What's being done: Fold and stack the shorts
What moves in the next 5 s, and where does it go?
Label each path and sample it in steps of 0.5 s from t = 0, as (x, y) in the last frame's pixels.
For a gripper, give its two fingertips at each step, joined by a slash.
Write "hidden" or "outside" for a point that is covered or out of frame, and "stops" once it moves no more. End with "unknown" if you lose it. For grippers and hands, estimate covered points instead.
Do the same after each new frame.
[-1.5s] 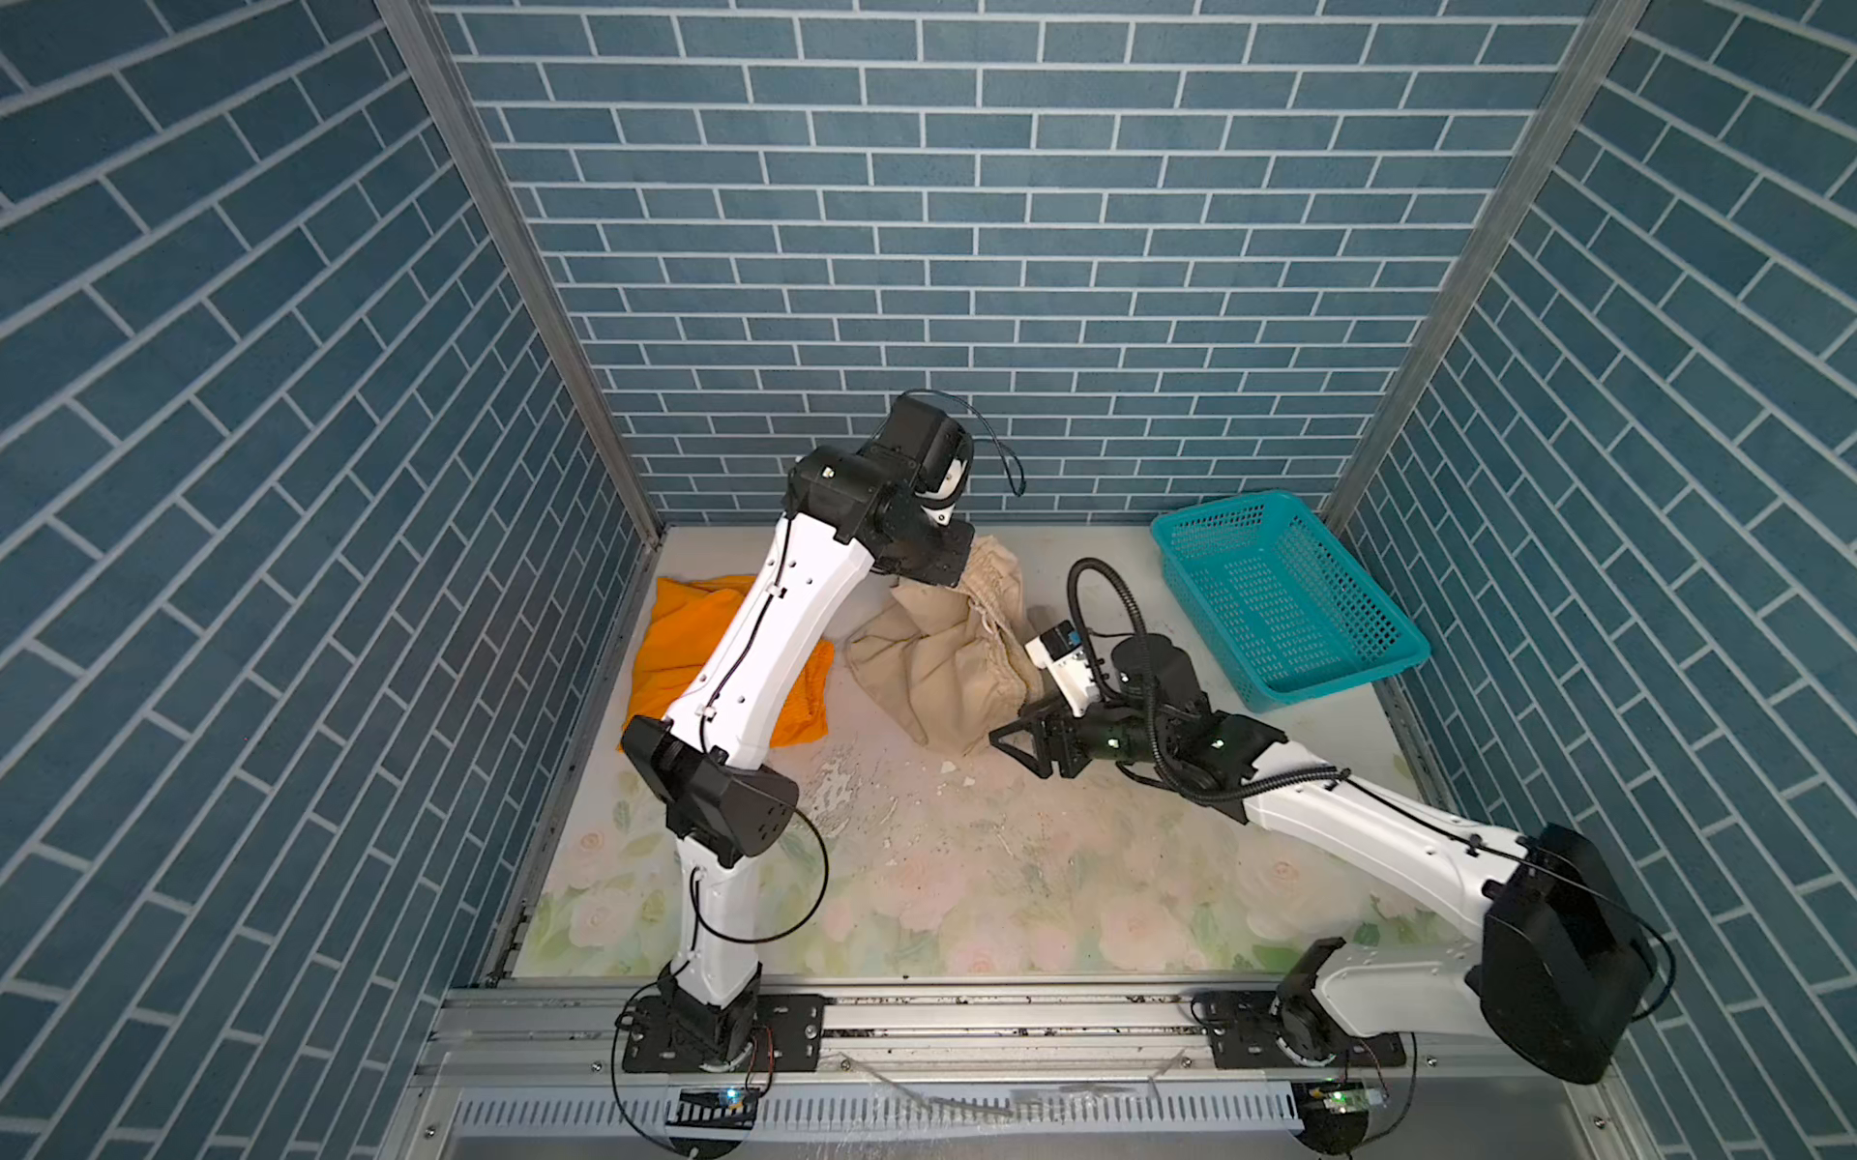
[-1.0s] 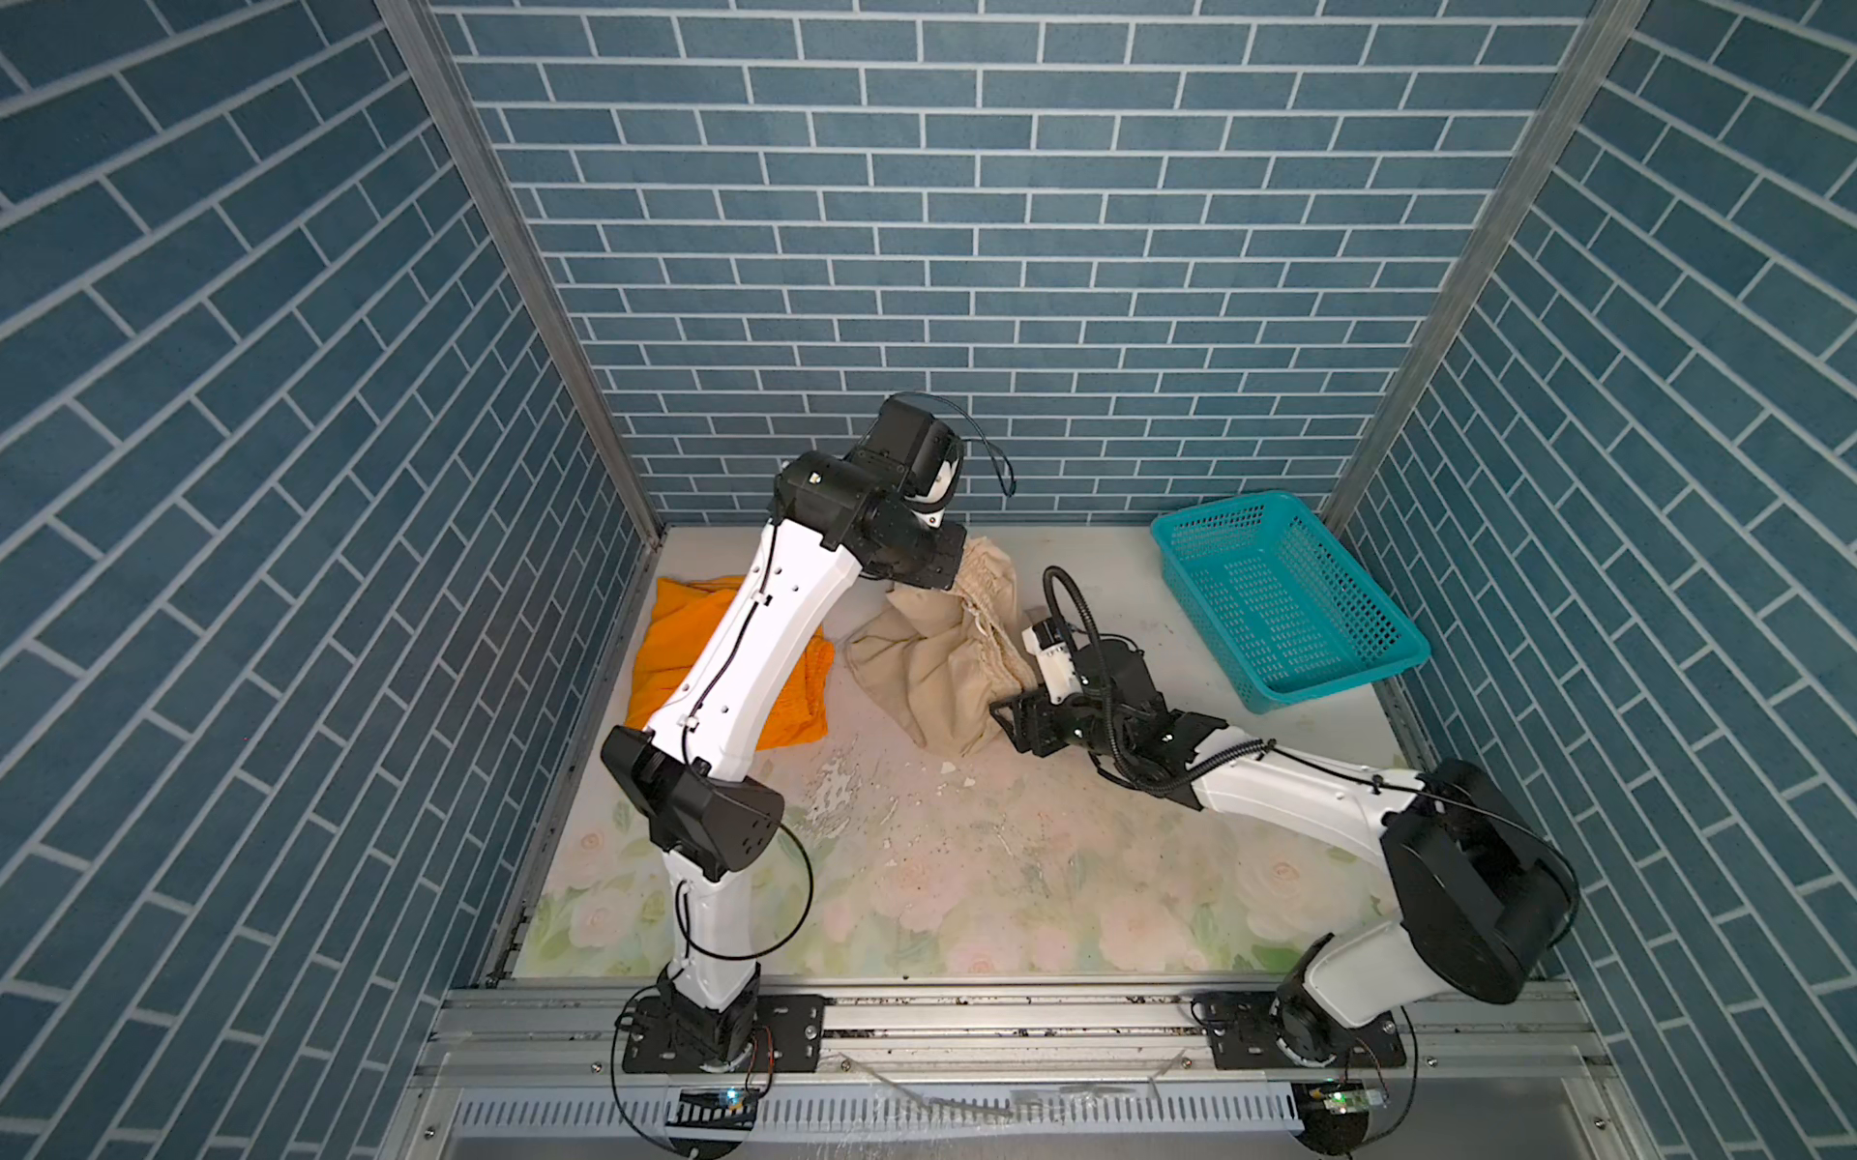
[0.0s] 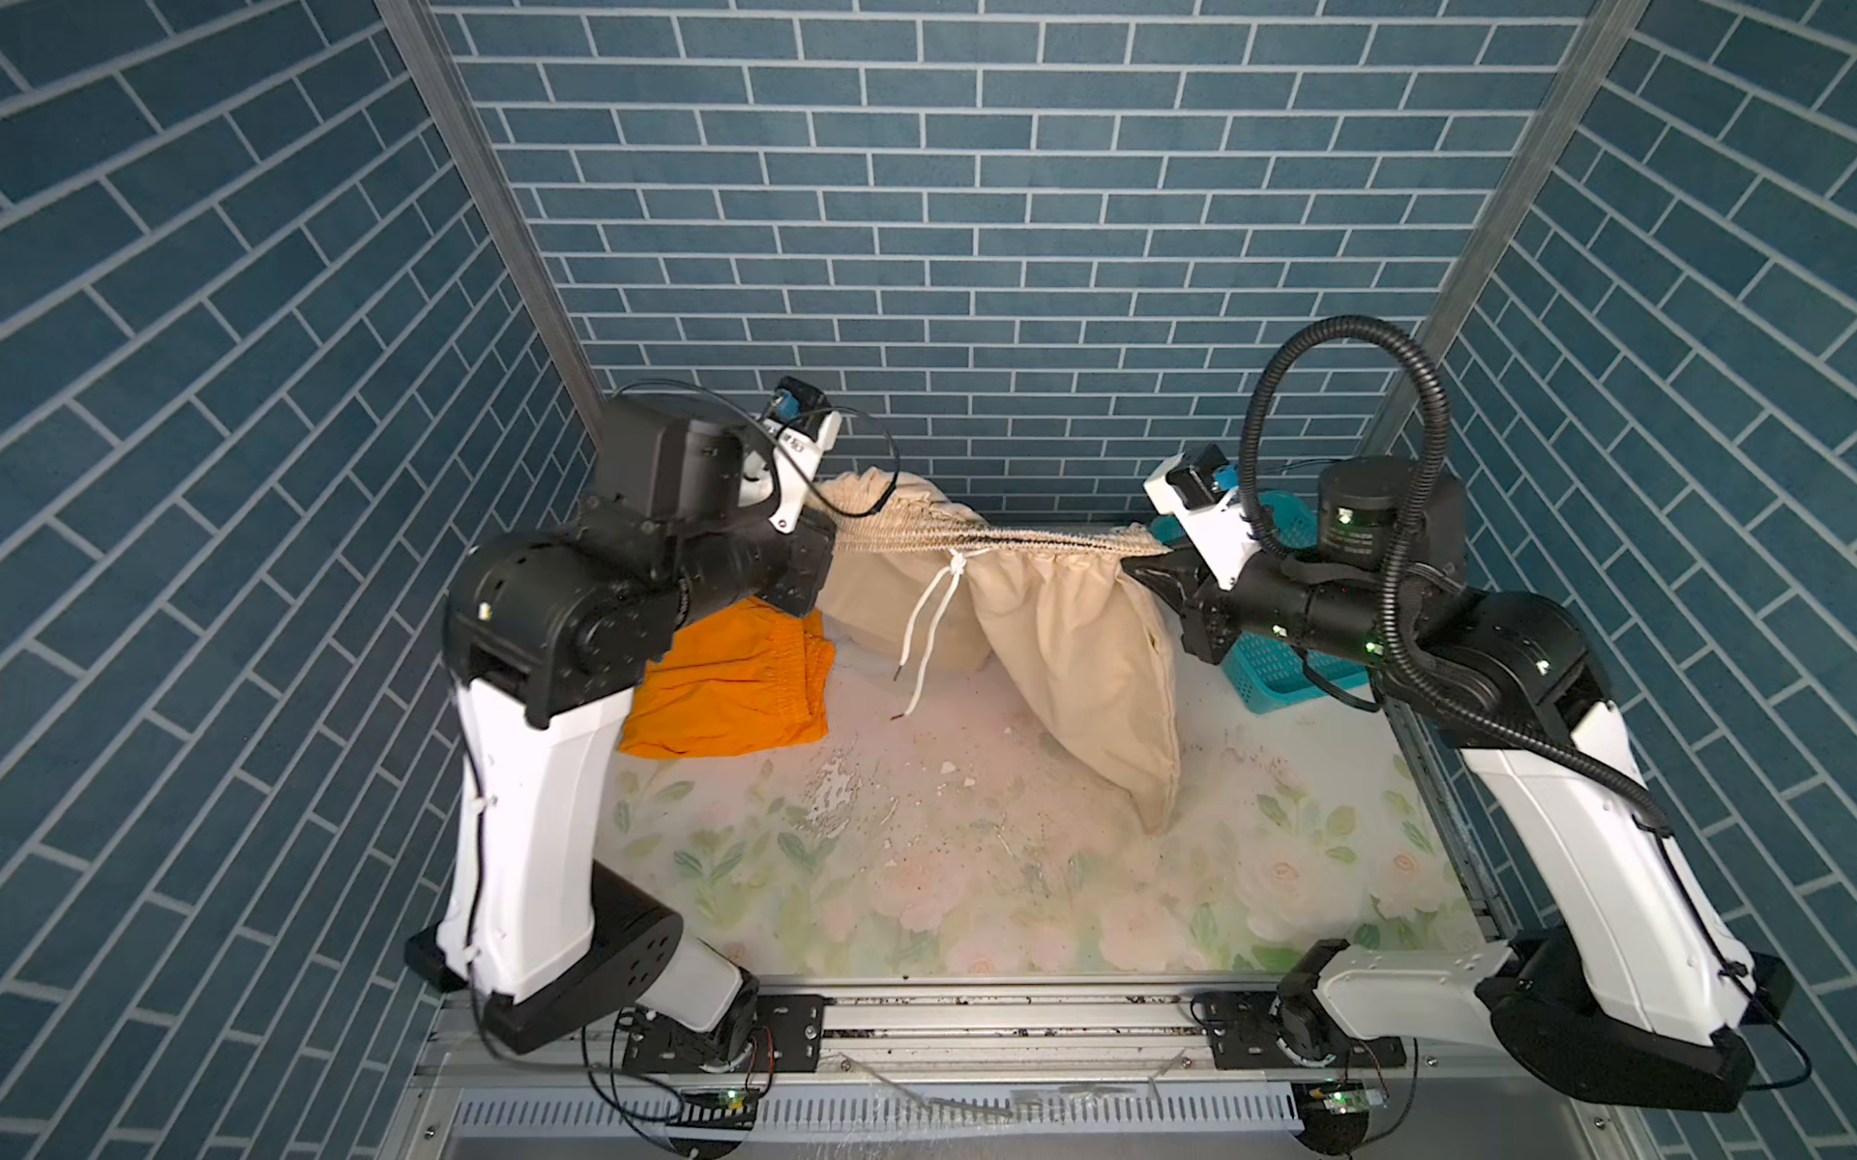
beige drawstring shorts: (1027, 623) (1011, 683) (996, 742) (992, 754) (992, 754) (991, 750) (989, 741) (992, 723) (1007, 656) (1011, 679) (999, 746)
robot's left gripper: (816, 521)/(825, 525) (873, 630)/(908, 644) (865, 609)/(928, 638) (925, 629)/(969, 664) (941, 645)/(977, 678) (948, 648)/(978, 683) (969, 656)/(975, 662) (960, 622)/(962, 624) (906, 538)/(910, 541) (849, 553)/(854, 557) (863, 532)/(868, 534)
robot's right gripper: (1127, 561)/(1130, 558) (1100, 654)/(1102, 652) (1088, 686)/(1090, 685) (1101, 688)/(1103, 687) (1097, 683)/(1098, 682) (1098, 683)/(1100, 683) (1101, 681)/(1103, 681) (1124, 648)/(1126, 647) (1152, 561)/(1154, 559) (1240, 556)/(1243, 552) (1153, 550)/(1156, 549)

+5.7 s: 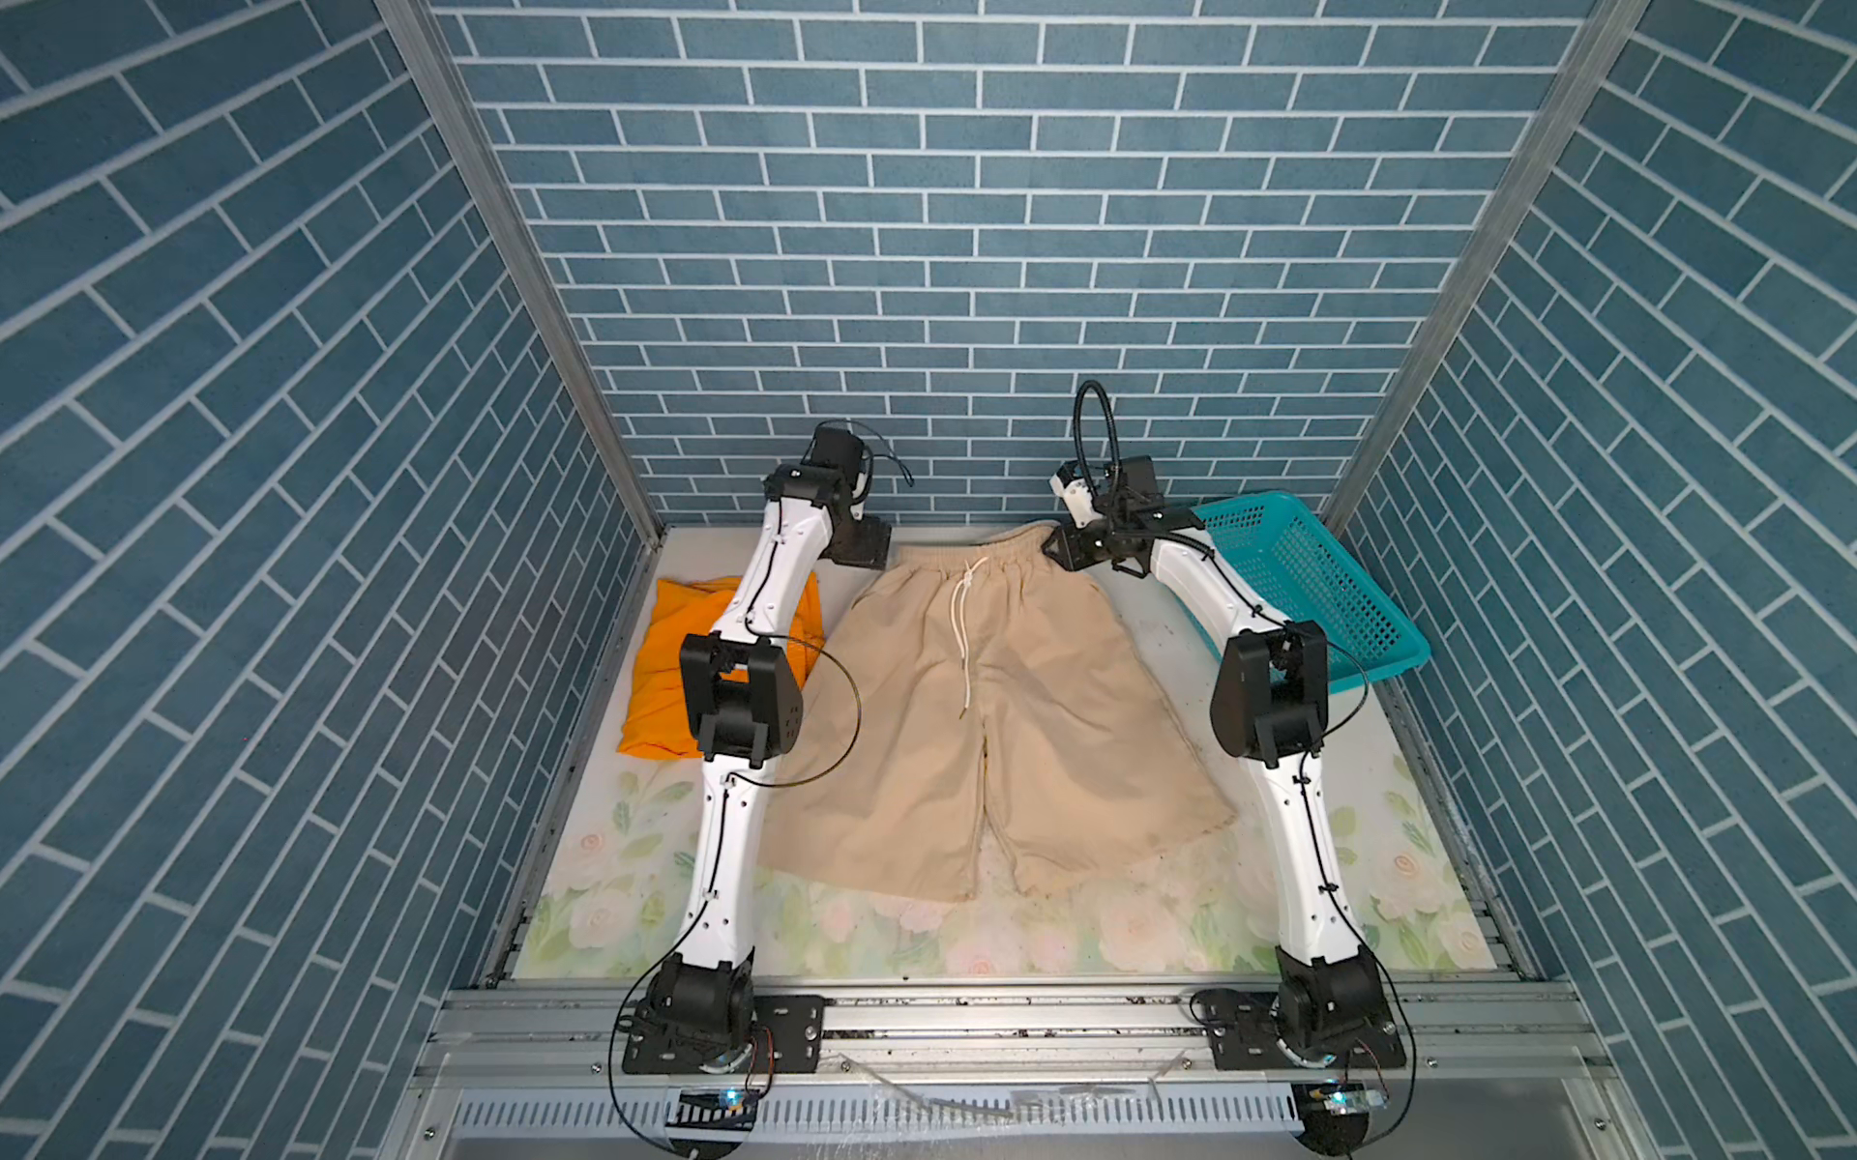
beige drawstring shorts: (984, 737) (984, 737) (984, 737) (982, 736) (976, 734) (977, 734) (984, 737) (984, 737) (981, 736) (942, 727) (918, 719)
robot's left gripper: (825, 551)/(879, 557) (854, 604)/(927, 613) (898, 810)/(968, 833) (944, 841)/(995, 859) (1037, 859)/(1039, 860) (957, 765)/(1028, 790) (859, 565)/(924, 573) (859, 560)/(915, 569) (890, 603)/(898, 605) (854, 580)/(856, 581) (787, 554)/(790, 554)
robot's right gripper: (1042, 545)/(1059, 540) (1107, 580)/(1146, 574) (1198, 783)/(1249, 788) (1208, 804)/(1223, 807) (1203, 747)/(1205, 748) (1179, 719)/(1210, 726) (1167, 755)/(1199, 764) (1146, 738)/(1174, 747) (1127, 740)/(1155, 748) (1139, 749)/(1172, 758) (1052, 755)/(1085, 752)

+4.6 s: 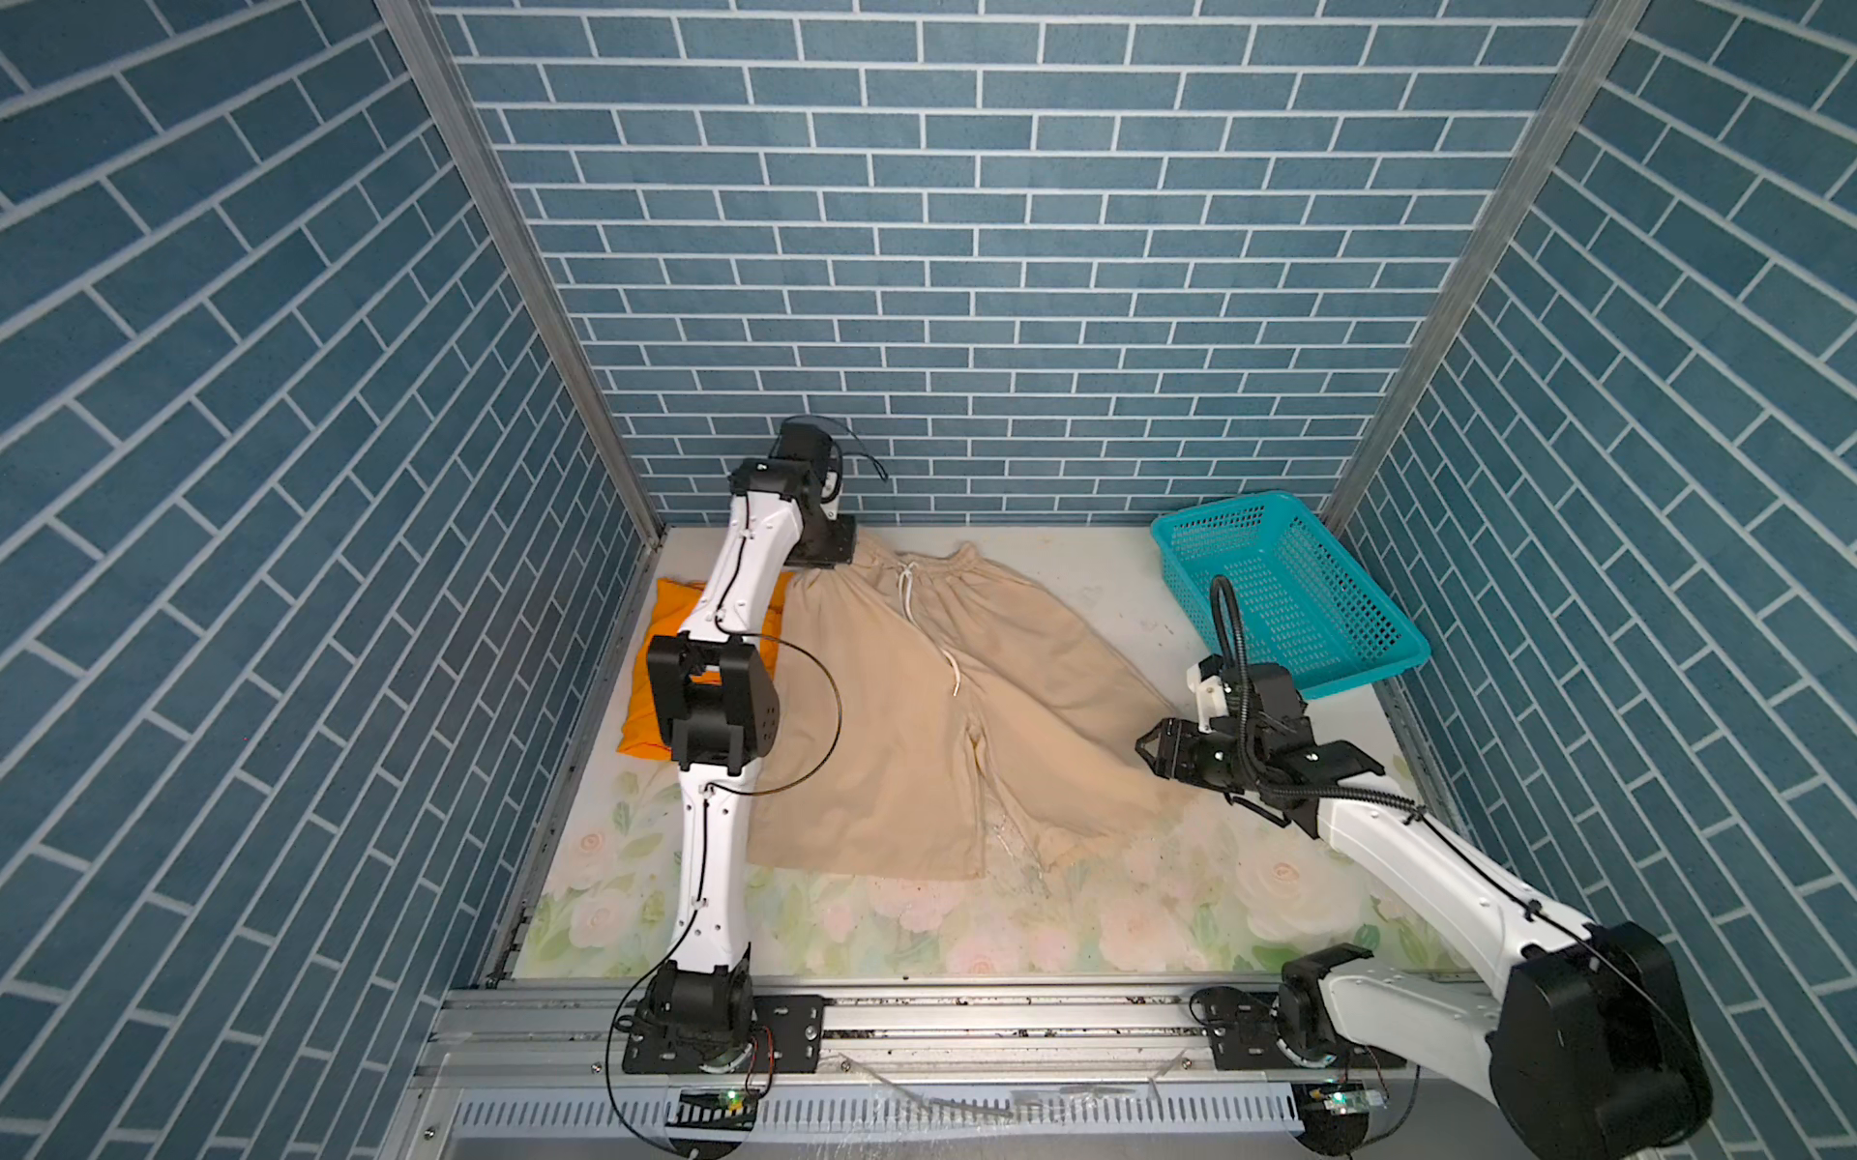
beige drawstring shorts: (934, 725) (915, 718) (895, 710) (887, 708) (928, 726) (960, 739) stops
robot's left gripper: (830, 560)/(833, 560) (786, 565)/(788, 565) (773, 596)/(776, 596) (777, 594)/(779, 594) (753, 701)/(812, 683) (825, 579)/(890, 586) (843, 570)/(898, 586) (871, 590)/(872, 591) (796, 574)/(815, 578) (749, 602)/(807, 598) (775, 645)/(800, 641)
robot's right gripper: (1138, 745)/(1172, 753) (1017, 777)/(1047, 768) (904, 848)/(932, 828) (962, 838)/(963, 837) (1103, 803)/(1120, 803) (1105, 778)/(1129, 777) (1126, 817)/(1156, 823) (1117, 792)/(1148, 801) (1129, 800)/(1168, 811) (1060, 878)/(1103, 869) (1083, 816)/(1118, 819)

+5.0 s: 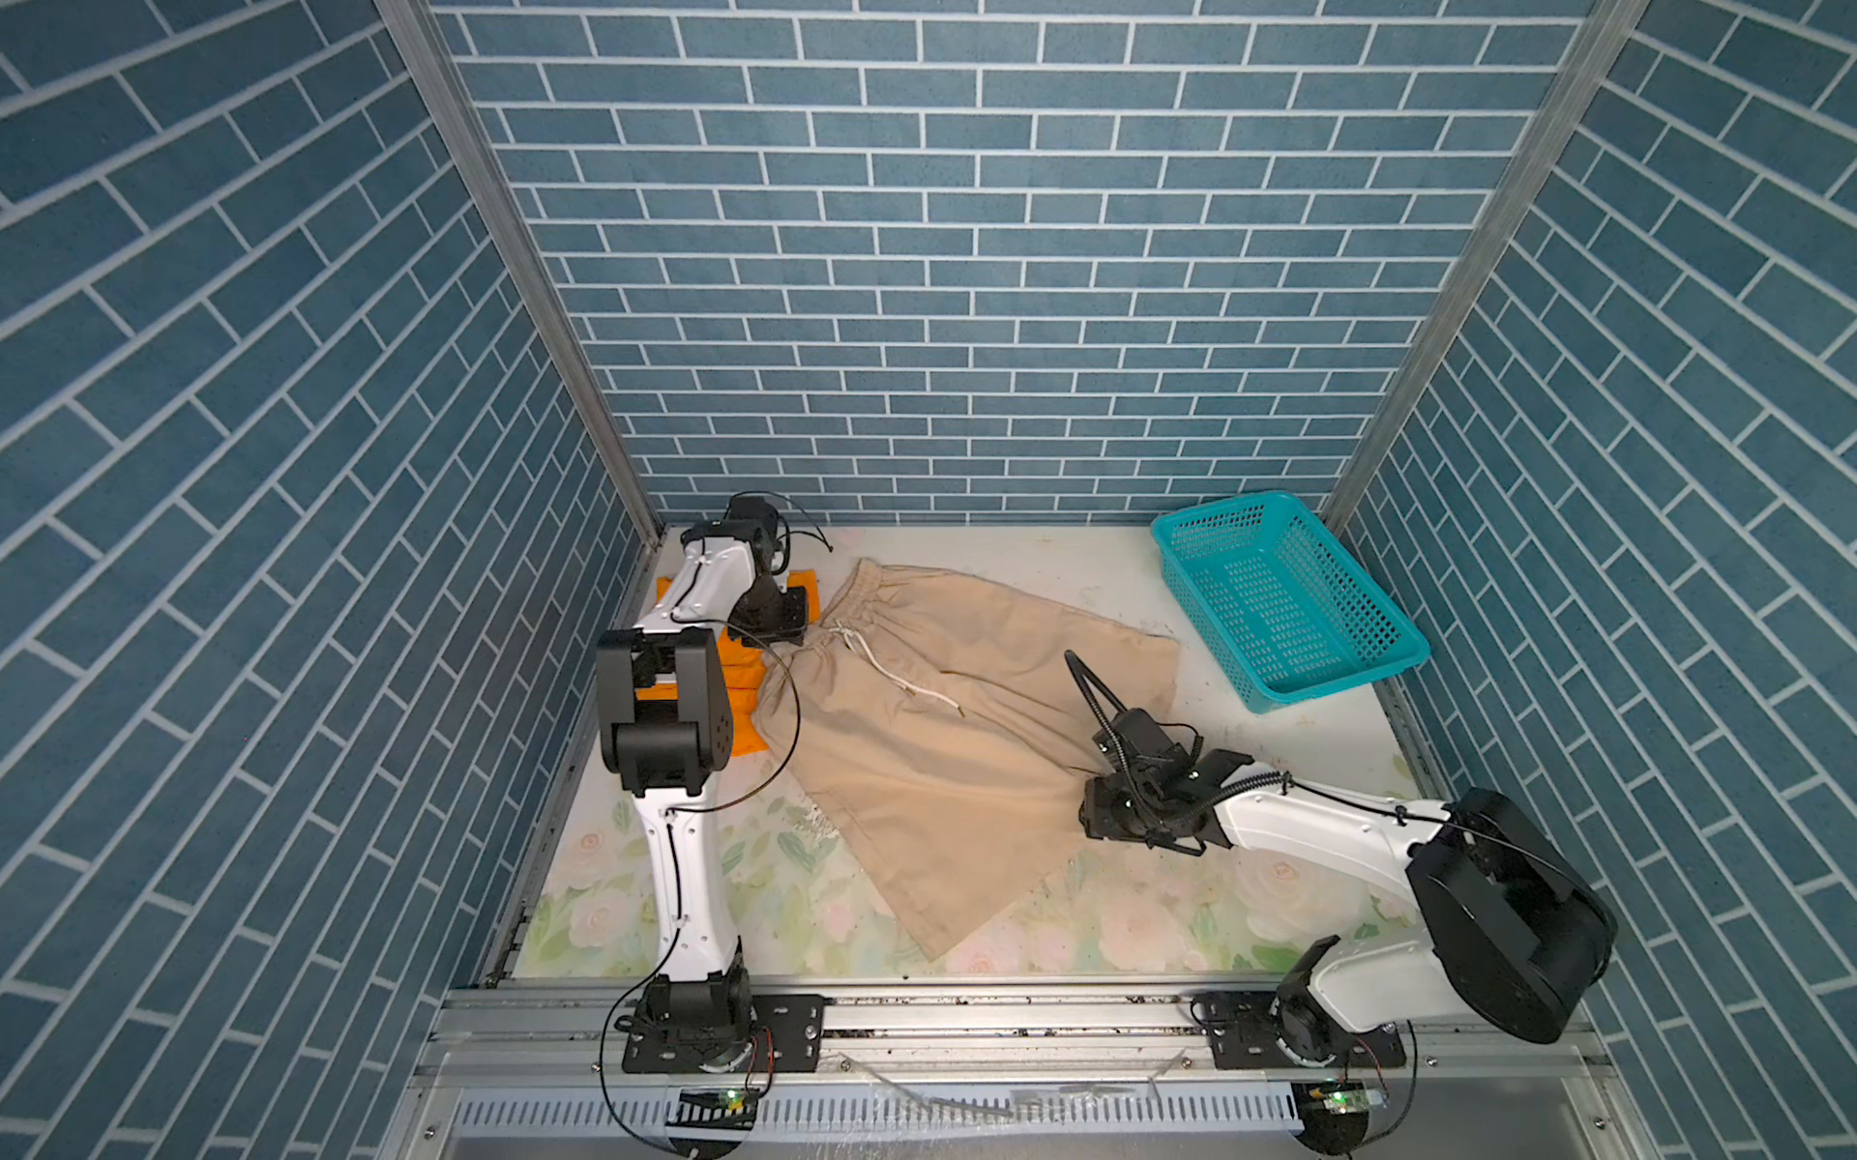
beige drawstring shorts: (960, 739) (957, 730) (953, 720) (952, 717) (952, 719) (969, 739) (983, 728) (984, 707) (976, 692) (963, 667) (1015, 694)
robot's left gripper: (775, 645)/(800, 641) (756, 657)/(759, 656) (756, 700)/(758, 699) (750, 674)/(752, 673) (742, 676)/(745, 675) (729, 705)/(731, 704) (737, 701)/(740, 701) (738, 670)/(741, 669) (754, 630)/(757, 630) (761, 609)/(764, 608) (776, 677)/(779, 677)
robot's right gripper: (1083, 816)/(1118, 819) (1061, 716)/(1091, 718) (1098, 807)/(1137, 812) (1026, 868)/(1069, 869) (1024, 879)/(1030, 878) (1117, 918)/(1119, 918) (1184, 887)/(1186, 887) (1209, 754)/(1211, 754) (1169, 627)/(1170, 627) (1160, 600)/(1162, 600) (1260, 684)/(1262, 684)

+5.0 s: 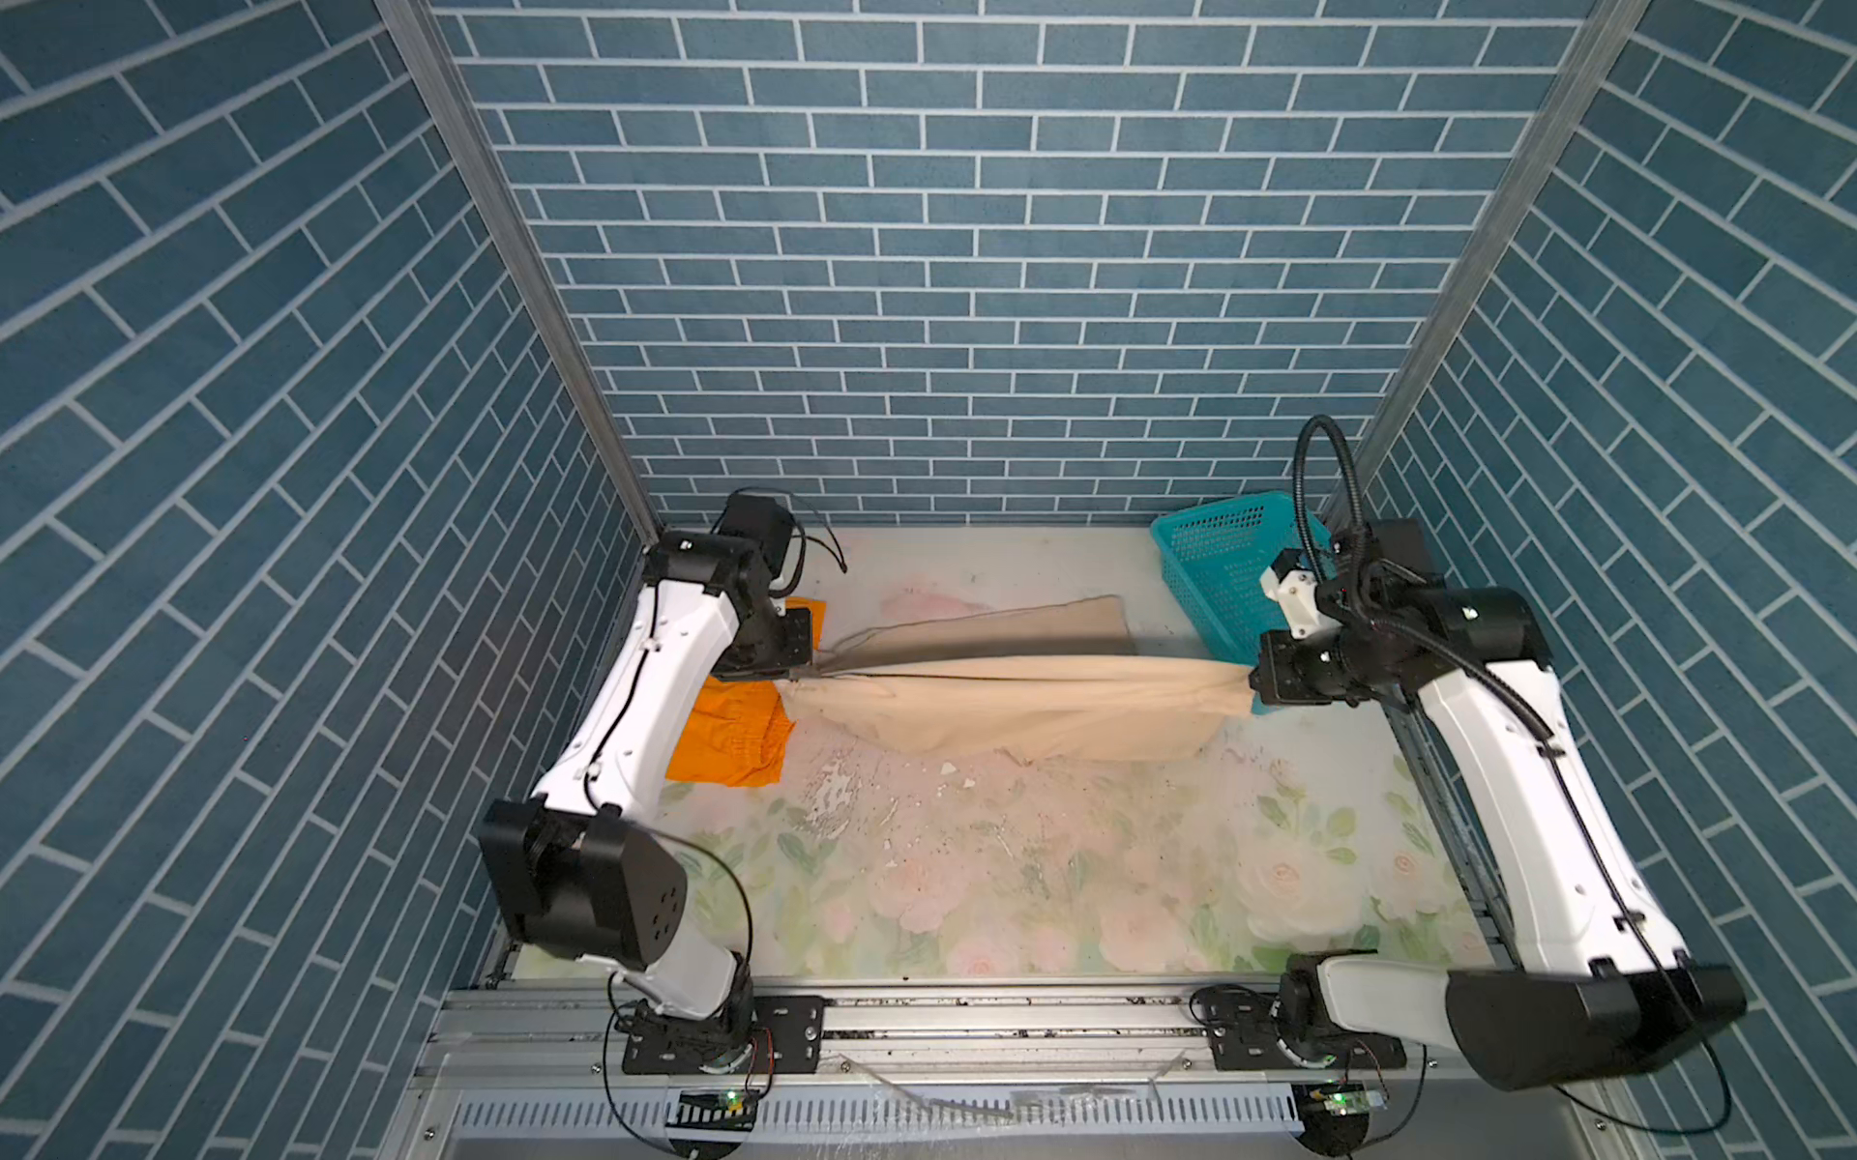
beige drawstring shorts: (1016, 690) (1004, 751) (986, 766) (980, 766) (972, 768) (972, 768) (972, 768) (984, 766) (998, 764) stops
robot's left gripper: (777, 671)/(781, 671) (743, 740)/(746, 739) (754, 775)/(758, 774) (767, 804)/(769, 802) (712, 819)/(774, 759) (762, 843)/(827, 791) (754, 890)/(808, 829) (779, 844)/(835, 795) (778, 739)/(848, 712) (801, 747)/(864, 711) (812, 746)/(872, 709)
robot's right gripper: (1255, 680)/(1256, 680) (1301, 709)/(1303, 709) (1216, 655)/(1218, 655) (1121, 613)/(1122, 613) (1100, 614)/(1132, 617) (1142, 668)/(1178, 680) (1144, 717)/(1181, 730) (1161, 758)/(1163, 759) (1215, 799)/(1249, 820) (1174, 719)/(1204, 739) (1152, 696)/(1178, 716)

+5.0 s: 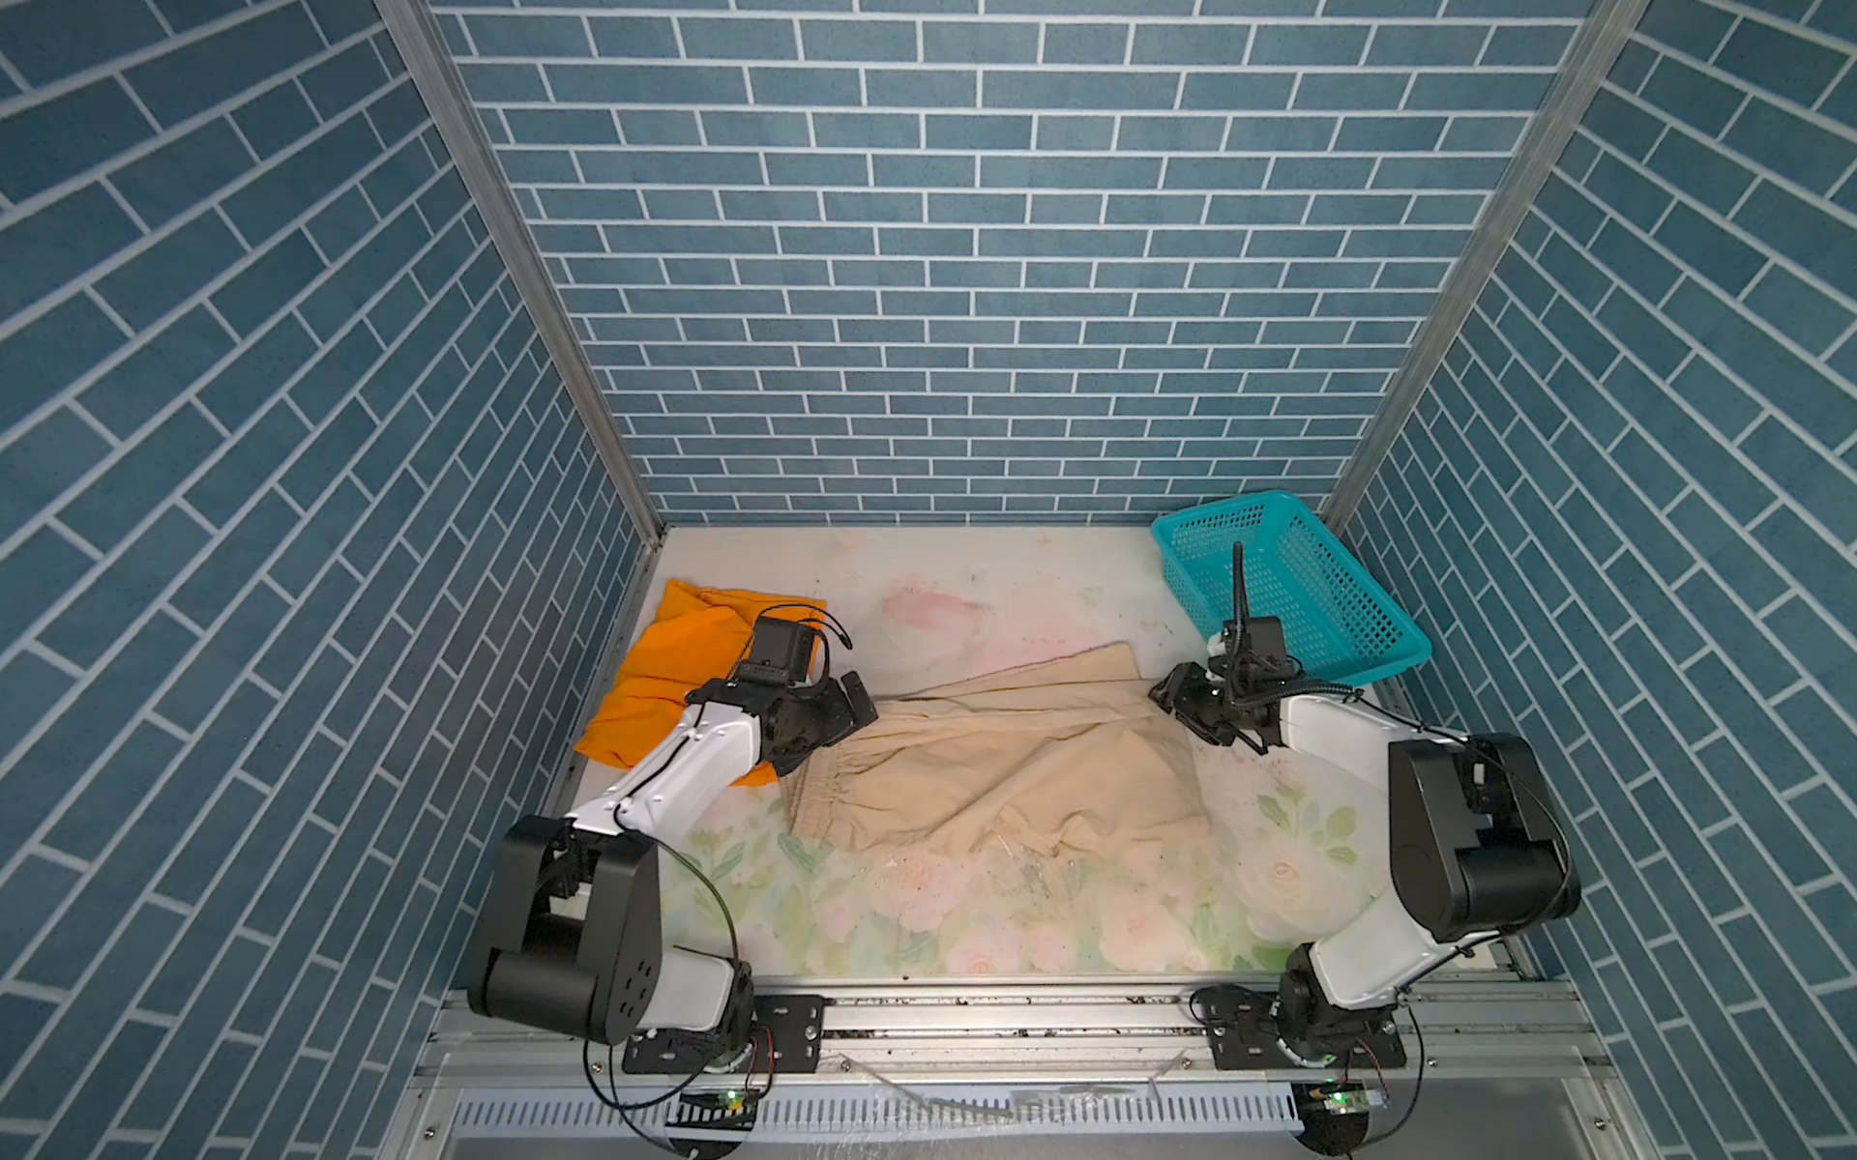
robot's left gripper: (812, 745)/(872, 708) (838, 719)/(850, 713) (832, 718)/(835, 716) (802, 779)/(811, 774) (762, 792)/(802, 769) (774, 771)/(842, 739) (804, 754)/(846, 736) (818, 743)/(821, 742) (756, 765)/(801, 748) (824, 735)/(893, 711) (808, 810)/(873, 781)
robot's right gripper: (1152, 693)/(1178, 712) (1158, 678)/(1159, 679) (1164, 670)/(1165, 670) (1167, 644)/(1169, 644) (1120, 632)/(1129, 634) (1107, 616)/(1138, 619) (1114, 696)/(1143, 700) (1099, 687)/(1126, 690) (1083, 683)/(1109, 686) (1157, 703)/(1193, 713) (1182, 806)/(1217, 834)

